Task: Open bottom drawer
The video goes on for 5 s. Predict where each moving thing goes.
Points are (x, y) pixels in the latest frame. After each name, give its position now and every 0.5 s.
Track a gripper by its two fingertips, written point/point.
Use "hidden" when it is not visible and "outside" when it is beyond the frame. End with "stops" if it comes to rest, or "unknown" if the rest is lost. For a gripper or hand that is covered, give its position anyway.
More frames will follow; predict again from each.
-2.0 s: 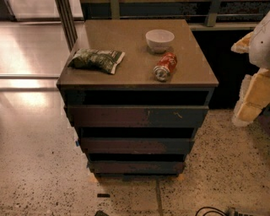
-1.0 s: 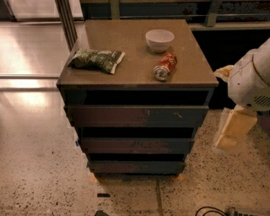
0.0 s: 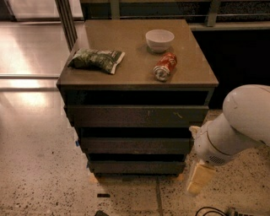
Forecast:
robot gripper with yellow fingers: (189, 128)/(190, 193) (181, 137)/(177, 200) (170, 157)/(164, 211) (164, 170)/(156, 214) (163, 168)/(154, 210) (162, 167)/(152, 205) (159, 164)/(148, 199) (158, 164)/(146, 198) (155, 162)/(144, 195) (151, 161)/(141, 193) (147, 162)/(136, 193)

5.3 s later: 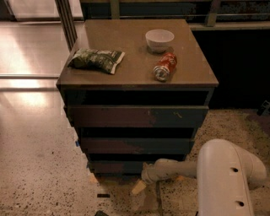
robot gripper with yellow fingers: (144, 163)/(132, 193) (144, 164)/(132, 193) (142, 160)/(131, 188) (141, 156)/(130, 184) (140, 156)/(130, 184) (142, 159)/(131, 187) (146, 160)/(134, 189) (148, 161)/(136, 191) (148, 164)/(136, 195) (147, 167)/(135, 198) (147, 166)/(135, 197)

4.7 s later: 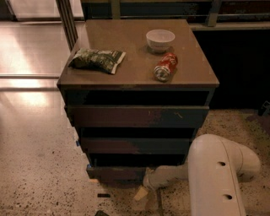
dark gray drawer: (137, 169) (137, 168) (137, 168) (137, 168) (137, 170) (137, 170) (137, 170) (137, 170) (136, 173) (136, 175) (136, 175)
robot gripper with yellow fingers: (147, 168)/(135, 200) (147, 165)/(135, 196) (146, 163)/(134, 193) (146, 162)/(135, 192) (149, 166)/(137, 198) (148, 164)/(136, 195) (147, 164)/(135, 194) (147, 165)/(134, 195) (147, 168)/(135, 198) (148, 171)/(135, 202) (147, 176)/(134, 208)

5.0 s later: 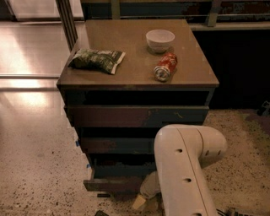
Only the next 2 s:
dark gray drawer: (136, 175) (136, 183) (136, 187) (136, 188) (136, 190)
robot gripper with yellow fingers: (147, 176)/(134, 208) (149, 190)/(137, 214) (149, 197)/(138, 214) (149, 200)/(138, 214) (149, 204)/(138, 214)

